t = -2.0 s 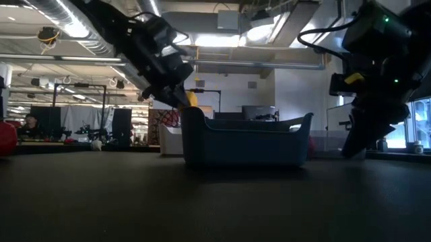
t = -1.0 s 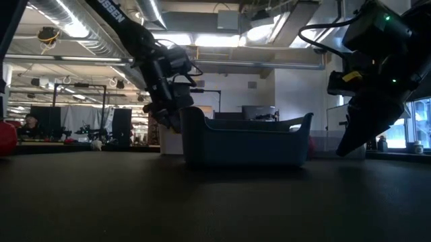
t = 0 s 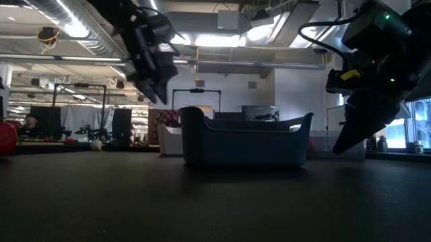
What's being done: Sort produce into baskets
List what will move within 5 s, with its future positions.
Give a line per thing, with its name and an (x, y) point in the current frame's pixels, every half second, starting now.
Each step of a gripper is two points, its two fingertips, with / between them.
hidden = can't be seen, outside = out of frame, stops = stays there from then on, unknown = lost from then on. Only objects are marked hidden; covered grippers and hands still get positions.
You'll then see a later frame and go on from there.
left gripper: (166, 104)/(155, 103) (123, 113)/(112, 110) (119, 125)/(107, 120) (116, 136)/(101, 131) (111, 147)/(97, 140) (106, 150)/(94, 143) (101, 150)/(94, 145) (99, 148)/(96, 145) (107, 138)/(103, 136) (130, 113)/(127, 111) (154, 92)/(151, 90)
right gripper: (337, 155)/(333, 151) (337, 155)/(333, 151) (336, 155)/(332, 151) (336, 155)/(332, 151) (335, 155)/(331, 150) (334, 154)/(330, 150) (334, 154)/(330, 150) (333, 153)/(329, 149) (334, 154)/(330, 150) (336, 155)/(332, 151) (330, 146)/(326, 141)

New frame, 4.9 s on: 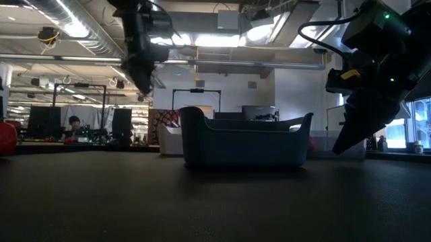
white garlic bulb: hidden (181, 73) (213, 45) (243, 20) (252, 2) (255, 4) (257, 14) (262, 55) (257, 87) (253, 119) hidden
blue plastic basket: (246, 140) (235, 138) stops
left gripper: (147, 95)/(144, 93) (181, 79)/(177, 77) (215, 54)/(211, 51) (240, 33)/(236, 29) (249, 16)/(245, 12) (252, 18)/(245, 11) (248, 35)/(233, 20) (205, 75)/(200, 71) (202, 74)/(197, 72) (199, 73)/(194, 74) (198, 74)/(194, 75)
right gripper: (337, 155)/(333, 151) (303, 107)/(300, 101) (266, 53)/(263, 42) (254, 20)/(251, 11) (254, 16)/(250, 7) (255, 18)/(252, 10) (257, 23)/(254, 17) (260, 47)/(257, 42) (253, 80)/(251, 75) (246, 113)/(244, 108) (245, 127)/(242, 123)

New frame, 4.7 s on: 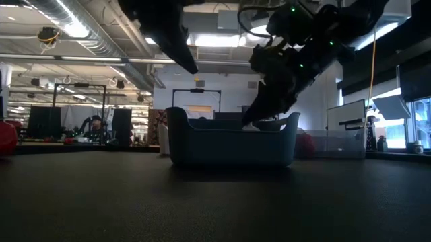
right gripper: (244, 126)/(241, 122) (246, 128)/(243, 124) (249, 131)/(244, 124) (272, 121)/(266, 114) (327, 96)/(322, 90) (386, 76)/(382, 72) (413, 107)/(409, 103) (430, 124)/(430, 121) outside outside outside

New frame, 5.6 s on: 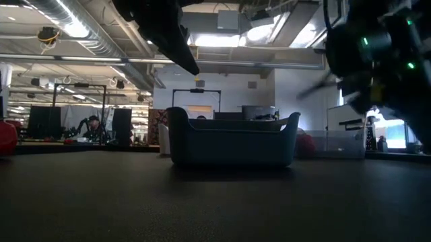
white garlic bulb: hidden (368, 109) (308, 90) (267, 78) (244, 101) (232, 127) (234, 136) stops
left gripper: (199, 73)/(196, 75) (204, 69)/(200, 72) (191, 58)/(188, 61) (164, 57)/(160, 59) (145, 73)/(141, 75) (145, 74)/(142, 76) (147, 73)/(144, 75) (149, 72)/(145, 74) (133, 74)/(129, 75) (88, 83)/(84, 82) (24, 101)/(22, 98)
right gripper: (430, 155)/(427, 149) (350, 112)/(343, 105) (296, 87)/(292, 82) (259, 73)/(255, 67) (236, 95)/(233, 89) (225, 120)/(221, 115) (228, 130)/(224, 124) (231, 123)/(224, 116) (232, 105)/(226, 99) (235, 101)/(229, 93) (237, 101)/(231, 92)

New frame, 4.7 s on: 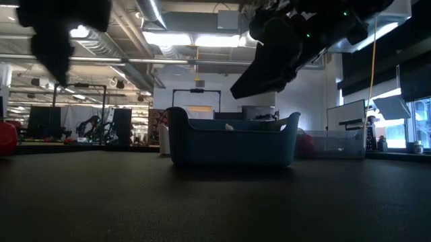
yellow banana: hidden hidden hidden hidden (8, 144) (27, 143) (101, 123) (152, 102) (168, 89) (175, 78) (178, 91)
left gripper: (67, 87)/(63, 85) (5, 115)/(5, 112) (0, 135)/(0, 130) (0, 145)/(0, 140) (7, 149)/(8, 144) (25, 147)/(27, 142) (104, 126)/(101, 122) (157, 103)/(149, 101) (174, 89)/(163, 89) (180, 79)/(168, 81) (182, 91)/(170, 93)
right gripper: (236, 99)/(230, 90) (239, 104)/(234, 95) (240, 105)/(234, 97) (240, 106)/(234, 97) (240, 106)/(235, 98) stops

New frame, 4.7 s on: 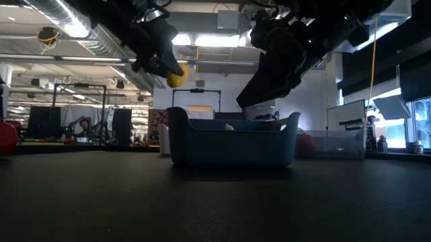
yellow banana: (177, 75) (178, 99) (176, 118) (172, 124) hidden hidden hidden hidden hidden hidden hidden
left gripper: (182, 75)/(170, 78) (182, 99)/(171, 100) (180, 117)/(169, 117) (175, 116)/(164, 117) (170, 100)/(160, 103) (165, 85)/(156, 88) (146, 76)/(140, 78) (126, 76)/(122, 75) (128, 75)/(125, 74) (123, 76)/(120, 75) (95, 75)/(85, 66)

